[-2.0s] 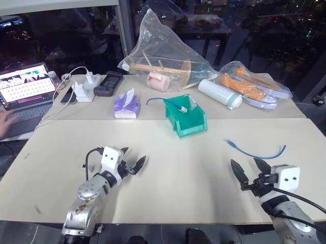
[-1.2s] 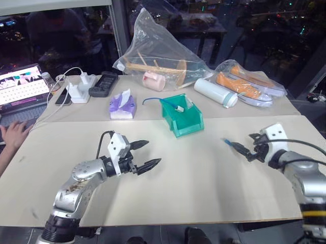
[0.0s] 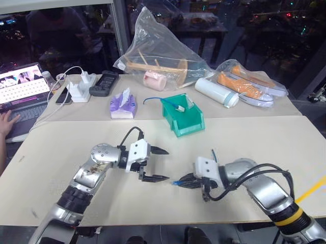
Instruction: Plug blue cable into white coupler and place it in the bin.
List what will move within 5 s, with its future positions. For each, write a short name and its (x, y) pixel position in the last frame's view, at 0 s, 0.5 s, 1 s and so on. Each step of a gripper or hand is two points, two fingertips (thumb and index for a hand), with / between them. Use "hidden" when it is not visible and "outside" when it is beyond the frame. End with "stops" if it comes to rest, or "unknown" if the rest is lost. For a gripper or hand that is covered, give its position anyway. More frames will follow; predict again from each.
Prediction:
blue network cable: (204, 177) (206, 177) (207, 177) (207, 177) (207, 176) (211, 169) (219, 155) (224, 157) (225, 157) (231, 147) (222, 118)
left gripper: (169, 154)/(170, 178) (172, 155)/(173, 179) (175, 159)/(178, 182) (177, 165)/(178, 188) (180, 172)/(180, 189) (186, 174)/(186, 177) (197, 161)/(198, 165) (202, 162)/(203, 166) (203, 163)/(203, 167) (174, 161)/(180, 179) (126, 166)/(141, 177)
right gripper: (177, 185)/(179, 180) (188, 173)/(196, 159) (200, 169)/(213, 153) (205, 170)/(221, 156) (209, 173)/(227, 162) (210, 179)/(226, 172) (210, 164)/(211, 153) (205, 166)/(202, 152) (203, 165)/(202, 161) (207, 158)/(206, 153) (201, 142)/(200, 137)
human hand: (0, 116)/(5, 113) (0, 118)/(12, 110) (1, 119)/(18, 109) (3, 121)/(19, 114) (5, 123)/(20, 118) (6, 124)/(20, 118) outside outside outside outside outside

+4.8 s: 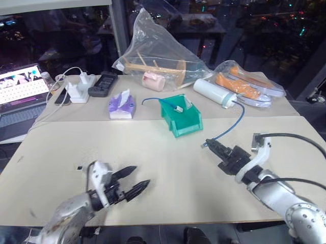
blue network cable: (232, 125) (206, 109) (190, 99) (185, 99) (185, 99) (193, 100) (213, 123) (212, 137) (205, 147) (203, 149) (202, 144)
small white coupler: (83, 170) (83, 169) (84, 168) (86, 167) (86, 167) (117, 151) (166, 160) (177, 166) (179, 168) (181, 170) (182, 172)
left gripper: (137, 166)/(150, 180) (111, 165)/(128, 173) (91, 172)/(111, 175) (78, 177)/(100, 177) (77, 171)/(94, 169) (115, 150)/(123, 152) (166, 158)/(169, 164) (177, 163)/(180, 170) (179, 165)/(182, 173) (180, 167)/(183, 175) (181, 169)/(186, 176)
right gripper: (207, 144)/(206, 139) (190, 138)/(191, 135) (180, 136)/(182, 133) (175, 136)/(178, 132) (175, 135)/(177, 132) (182, 135)/(184, 132) (193, 145)/(193, 141) (192, 153)/(191, 149) (187, 162)/(186, 157) (186, 165)/(185, 161) (186, 166)/(186, 162)

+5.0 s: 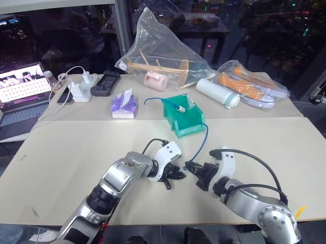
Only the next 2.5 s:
blue network cable: (202, 144) (202, 146) (199, 146) (236, 84) (216, 93) (196, 101)
small white coupler: (182, 172) (186, 175) (184, 176) (207, 121) (200, 122) (192, 123)
left gripper: (181, 169)/(186, 176) (185, 172)/(191, 179) (182, 173)/(188, 180) (158, 162)/(168, 178) (145, 149)/(157, 162) (131, 137)/(146, 146)
right gripper: (186, 166)/(186, 162) (189, 169)/(188, 165) (186, 170)/(185, 167) (212, 115)/(213, 110) (209, 116)/(217, 109) (207, 118)/(221, 108)

